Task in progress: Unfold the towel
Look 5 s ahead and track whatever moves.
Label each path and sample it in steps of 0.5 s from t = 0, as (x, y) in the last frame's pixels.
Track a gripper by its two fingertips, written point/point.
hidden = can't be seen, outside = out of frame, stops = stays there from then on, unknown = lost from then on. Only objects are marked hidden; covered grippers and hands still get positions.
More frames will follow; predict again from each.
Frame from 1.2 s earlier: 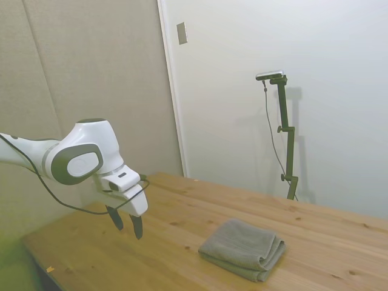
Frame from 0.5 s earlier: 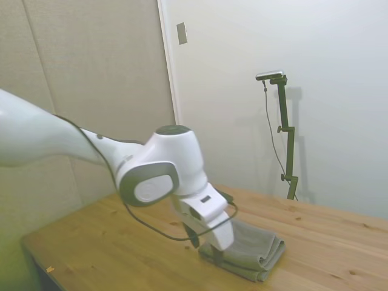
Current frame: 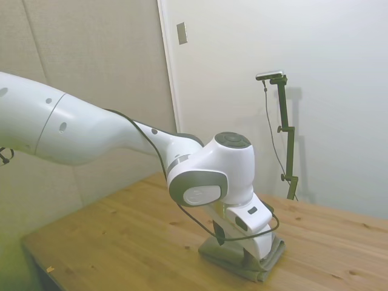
gray towel: (242, 250) (242, 250) (242, 250) (242, 250) (241, 249) (241, 248) (241, 247) (239, 248) (230, 241) (221, 238) (215, 238)
gripper: (245, 265)/(224, 244) (258, 275)/(235, 250) (263, 273)/(239, 249) (261, 269)/(237, 246) (257, 266)/(241, 251) (250, 258)/(248, 255) (248, 253)/(248, 253) (236, 229)/(236, 229) (200, 197)/(200, 197) (173, 193)/(173, 193) (169, 203)/(169, 202)

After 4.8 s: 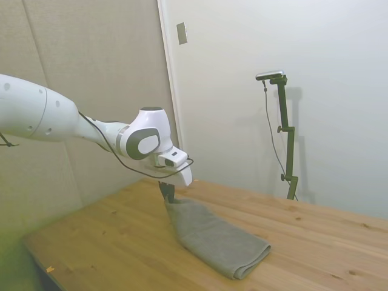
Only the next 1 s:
gripper: (171, 201)/(171, 201) (168, 203)/(164, 202) (163, 202)/(151, 198)

